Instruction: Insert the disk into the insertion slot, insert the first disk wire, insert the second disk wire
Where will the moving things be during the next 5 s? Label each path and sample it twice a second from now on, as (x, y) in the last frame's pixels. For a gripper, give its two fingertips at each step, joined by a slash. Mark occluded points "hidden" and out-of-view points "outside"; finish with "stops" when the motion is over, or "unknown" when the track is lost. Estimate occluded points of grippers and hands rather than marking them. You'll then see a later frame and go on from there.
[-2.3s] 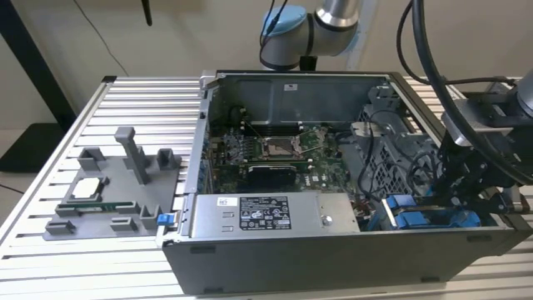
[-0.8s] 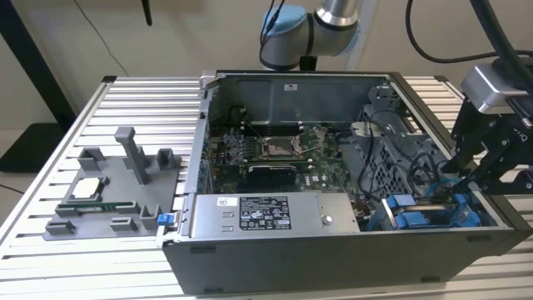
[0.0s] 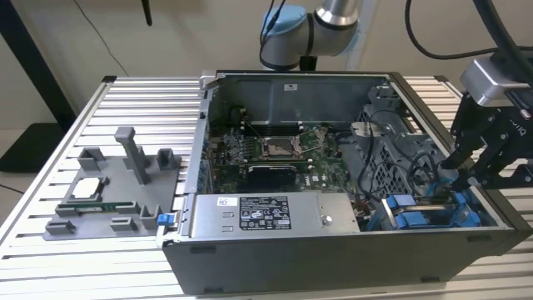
gripper: (443, 148)/(471, 200) (442, 141)/(471, 192) (444, 140)/(473, 191) (450, 140)/(480, 190) (455, 140)/(486, 190) stops

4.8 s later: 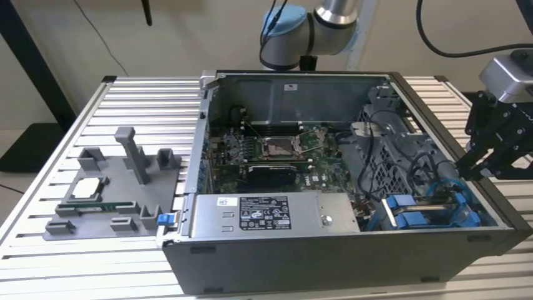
black disk cable: (428, 168) (428, 168) (428, 168) (428, 168) (427, 167) (427, 167) (425, 165) (422, 164) (419, 162) (414, 163) (408, 163)
gripper: (454, 143)/(486, 193) (463, 171)/(463, 171) (463, 171)/(463, 171) (463, 171)/(463, 171) (462, 171)/(462, 171) (460, 169)/(460, 169) (459, 164)/(459, 164) (457, 160)/(457, 160) (447, 160)/(447, 160) (436, 161)/(436, 161) (425, 162)/(425, 162)

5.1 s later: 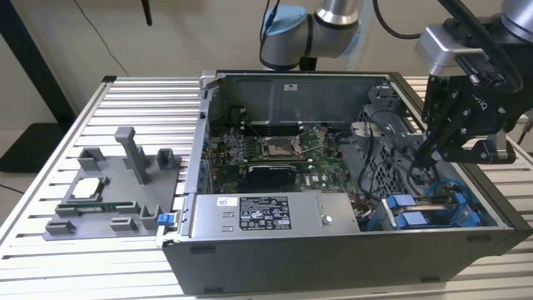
black disk cable: (407, 163) (406, 164) (406, 165) (406, 166) (407, 169) (407, 171) (408, 174) (409, 175) (410, 177) (413, 178) (415, 178)
gripper: (423, 162)/(423, 162) (417, 162)/(417, 162) (418, 163)/(418, 163) (419, 166)/(419, 166) (420, 169)/(420, 169) (420, 172)/(420, 172) (422, 178)/(422, 178) (423, 182)/(423, 182) (424, 184)/(424, 184) (427, 184)/(427, 184) (430, 185)/(430, 185)

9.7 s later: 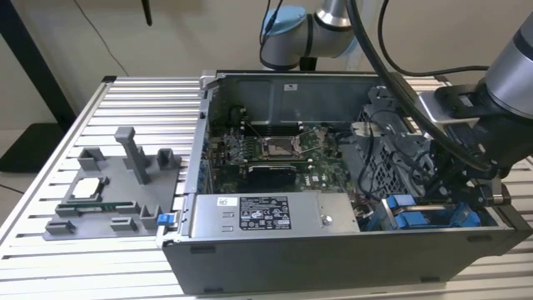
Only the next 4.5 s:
gripper: (432, 190)/(432, 190) (431, 191)/(431, 191) (431, 190)/(431, 190) (430, 191)/(430, 191) (429, 193)/(429, 193) (421, 166)/(445, 216) (426, 158)/(451, 210) (431, 149)/(458, 202) (438, 138)/(467, 191) (446, 126)/(478, 180)

